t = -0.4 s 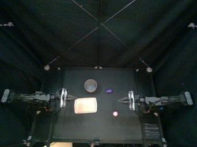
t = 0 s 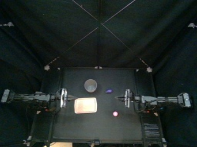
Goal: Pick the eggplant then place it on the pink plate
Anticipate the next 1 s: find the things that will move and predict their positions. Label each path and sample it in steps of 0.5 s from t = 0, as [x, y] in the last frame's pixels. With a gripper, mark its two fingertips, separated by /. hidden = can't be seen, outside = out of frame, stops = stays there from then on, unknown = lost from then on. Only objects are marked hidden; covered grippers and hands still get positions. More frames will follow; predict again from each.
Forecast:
right gripper: [115, 98]/[115, 97] [110, 92]/[111, 89] [108, 95]/[110, 89]

